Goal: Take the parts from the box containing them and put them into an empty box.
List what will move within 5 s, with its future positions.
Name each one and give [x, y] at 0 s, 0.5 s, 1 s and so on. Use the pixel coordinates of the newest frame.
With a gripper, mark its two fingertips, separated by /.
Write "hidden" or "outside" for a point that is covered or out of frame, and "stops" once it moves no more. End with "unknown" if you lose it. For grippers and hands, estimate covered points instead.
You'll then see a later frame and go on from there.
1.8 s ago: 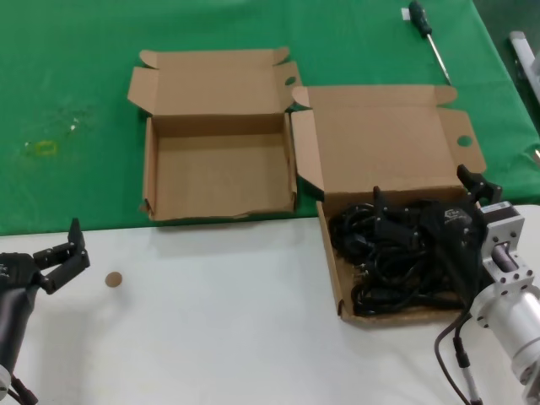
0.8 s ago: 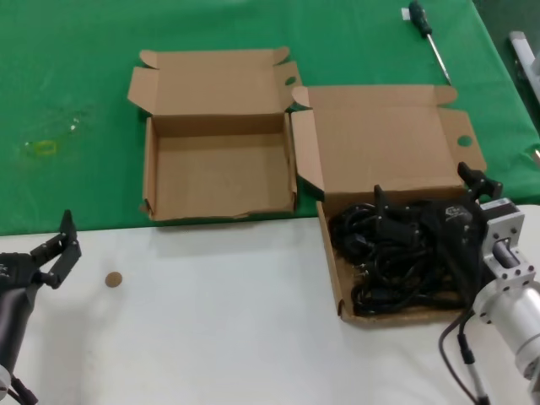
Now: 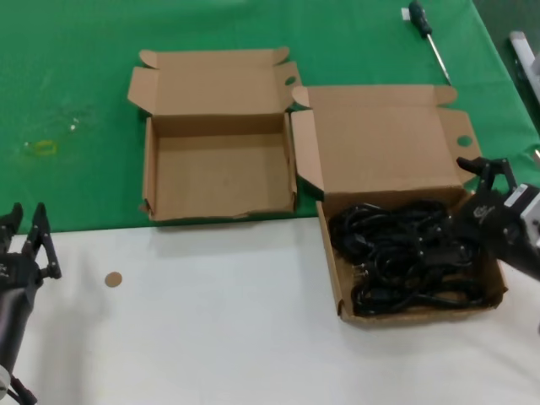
black bundled power cord: [408, 251] [408, 251] [408, 251] [408, 251] [408, 251] [408, 248] [407, 230] [406, 212] [390, 192] [312, 168] [241, 156]
robot's right gripper: [406, 225]/[461, 163] [430, 244]/[445, 159] [449, 259]/[433, 175] [452, 253]/[431, 174] [448, 256]/[427, 186] [441, 254]/[427, 208] [436, 245]/[429, 225] [441, 236]/[438, 226] [430, 190]/[428, 181] [354, 160]/[352, 151] [270, 162]/[268, 153]

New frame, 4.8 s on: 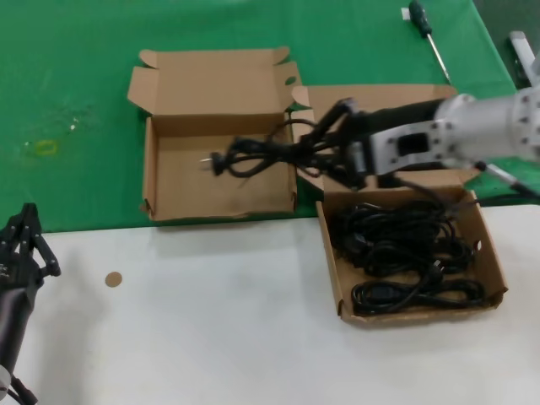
black bundled power cord: [266, 153] [218, 157] [205, 154] [212, 150] [215, 157] [219, 164] stops
robot's left gripper: [29, 210]/[36, 209] [29, 210]/[36, 209] [29, 210]/[36, 209] [29, 210]/[36, 209] [29, 210]/[36, 209] [29, 210]/[36, 209] [29, 210]/[36, 209] [29, 210]/[36, 209] [21, 211]/[44, 209] [6, 215]/[56, 211] outside/[72, 217]
robot's right gripper: [298, 158]/[296, 149] [237, 163]/[235, 154] [229, 156]/[227, 148] [230, 154]/[227, 145] [234, 160]/[228, 139] [247, 170]/[235, 120] [257, 174]/[244, 106] [258, 175]/[249, 97] [249, 181]/[263, 102] [259, 183]/[297, 111] [288, 183]/[347, 126]

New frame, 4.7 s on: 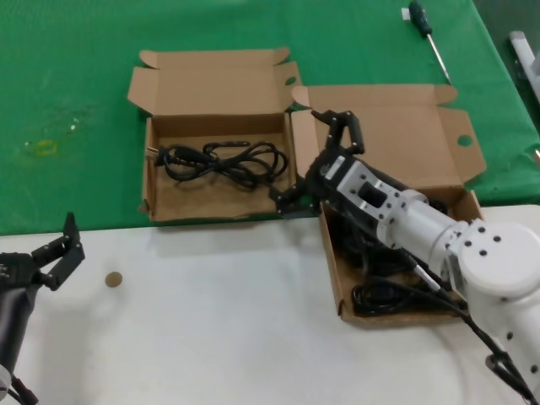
robot's left gripper: outside/[64, 214] outside/[73, 218] outside/[76, 220] stops
robot's right gripper: [269, 183]/[316, 116] [305, 184]/[370, 135] [357, 189]/[434, 160] [379, 192]/[459, 171] stops

